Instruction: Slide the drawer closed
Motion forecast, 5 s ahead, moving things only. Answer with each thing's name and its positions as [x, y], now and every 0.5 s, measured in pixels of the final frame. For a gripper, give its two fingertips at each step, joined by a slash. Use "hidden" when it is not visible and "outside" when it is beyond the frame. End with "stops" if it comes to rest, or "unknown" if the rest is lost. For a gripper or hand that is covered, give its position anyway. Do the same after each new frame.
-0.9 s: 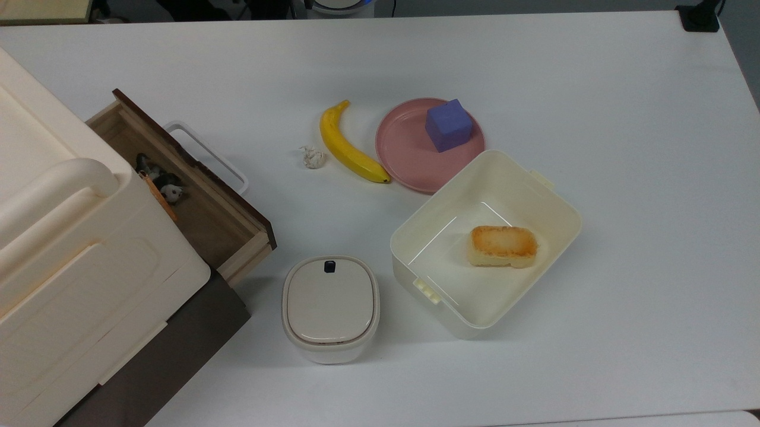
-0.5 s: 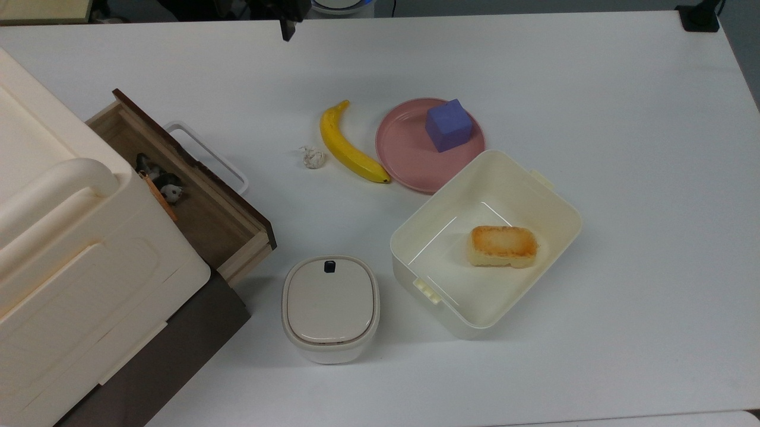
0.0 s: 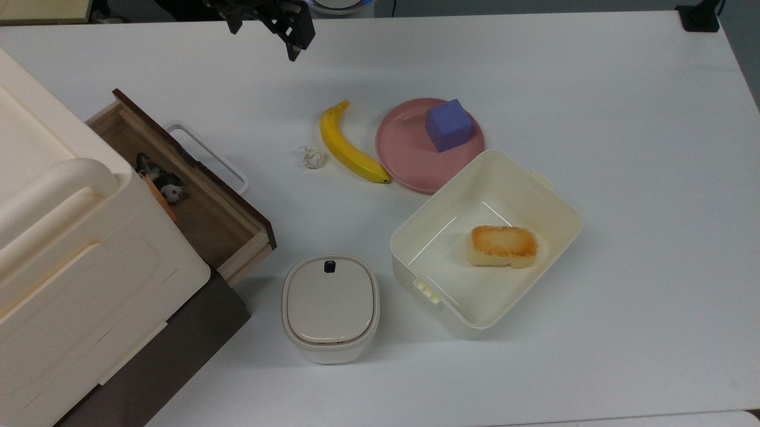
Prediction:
wooden drawer with white handle: [164, 199] [164, 199] [161, 201] [136, 218] [99, 244] stops
black robot gripper: [233, 33]/[292, 61] [240, 83]/[265, 94] [235, 131]/[240, 133] [193, 164]/[198, 168] [147, 163]/[152, 166] [179, 107]/[183, 109] [221, 26]/[231, 27] [226, 29]/[267, 34] [221, 30]/[286, 38] [208, 29]/[279, 38] [202, 28]/[273, 38]

